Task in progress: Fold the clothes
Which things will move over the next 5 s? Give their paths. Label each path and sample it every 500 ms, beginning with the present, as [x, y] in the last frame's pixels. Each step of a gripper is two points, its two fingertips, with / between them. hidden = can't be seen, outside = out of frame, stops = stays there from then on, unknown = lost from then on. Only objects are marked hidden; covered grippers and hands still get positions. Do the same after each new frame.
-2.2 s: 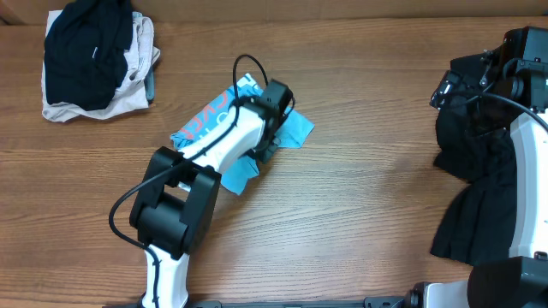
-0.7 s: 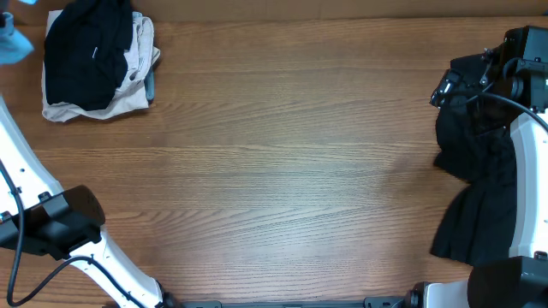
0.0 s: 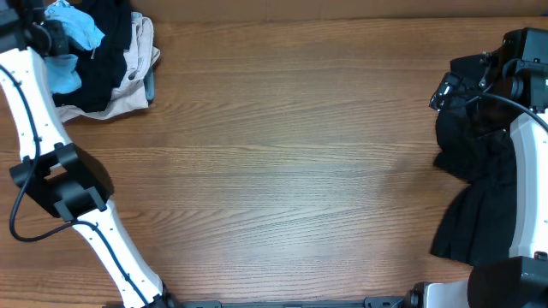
light blue printed t-shirt: [62, 46] [84, 50] [86, 53] [90, 52] stops
robot's left gripper: [54, 37]/[55, 37] [111, 28]/[113, 28] [102, 48]/[144, 51] [53, 11]/[105, 10] [72, 62]/[112, 57] [67, 60]/[108, 55] outside outside/[58, 0] stops
robot's right gripper: [430, 102]/[473, 123] [430, 102]/[473, 123] [431, 101]/[474, 122] [431, 101]/[474, 121] [431, 100]/[474, 121] [434, 97]/[478, 118] [479, 76]/[540, 100] [480, 79]/[541, 103] [442, 37]/[506, 50] [421, 89]/[476, 95] [402, 163]/[449, 161]

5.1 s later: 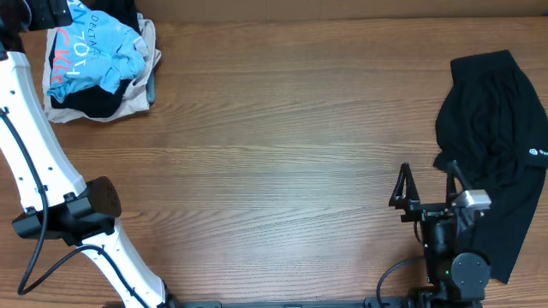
robot's left gripper: outside/[58, 0] outside/[58, 0] outside/[58, 0] outside/[58, 0] [52, 11]/[110, 12] [152, 87]/[210, 109] [137, 106]/[195, 123] [143, 159]/[196, 171] [144, 170]/[194, 178] [153, 177]/[199, 185] [153, 177]/[199, 185]
robot's right gripper: [399, 167]/[446, 165] [391, 175]/[435, 175] stops

